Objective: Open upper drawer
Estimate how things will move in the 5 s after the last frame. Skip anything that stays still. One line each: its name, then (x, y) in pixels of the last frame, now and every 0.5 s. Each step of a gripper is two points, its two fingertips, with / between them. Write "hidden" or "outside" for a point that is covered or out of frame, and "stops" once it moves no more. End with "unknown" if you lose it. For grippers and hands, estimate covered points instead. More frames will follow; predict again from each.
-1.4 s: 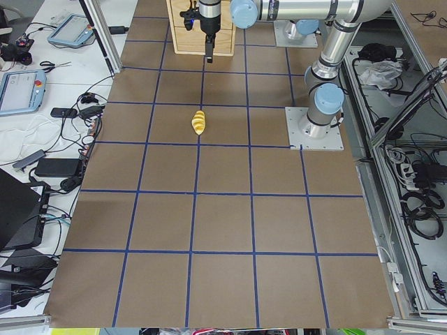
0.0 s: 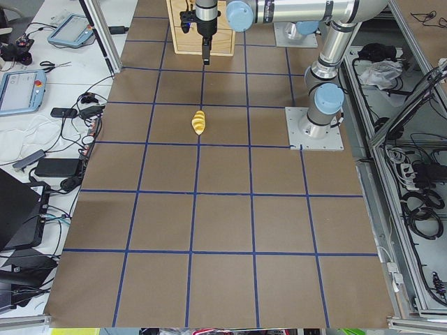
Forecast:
black robot gripper: (206, 65)/(206, 60) (204, 59)/(204, 54) (201, 53)/(201, 49) (199, 47)/(199, 43) (196, 40)/(196, 36) (194, 37)/(194, 33) stops

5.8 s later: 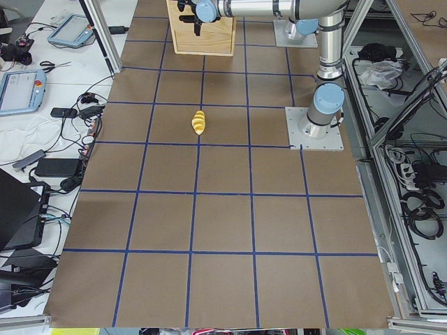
wooden drawer with black handle: (201, 10) (201, 13) (201, 15) (200, 17) (200, 19) (200, 19) (200, 19) (200, 19) (200, 20) (200, 22) (200, 24)
black robot gripper: (198, 36)/(198, 31) (196, 38)/(196, 34) (194, 41)/(194, 37) (193, 44)/(193, 40) (192, 45)/(192, 41) (193, 45)/(193, 41) (193, 45)/(193, 41) (193, 46)/(193, 42) (192, 47)/(192, 43) (190, 49)/(190, 45) (188, 52)/(188, 47)

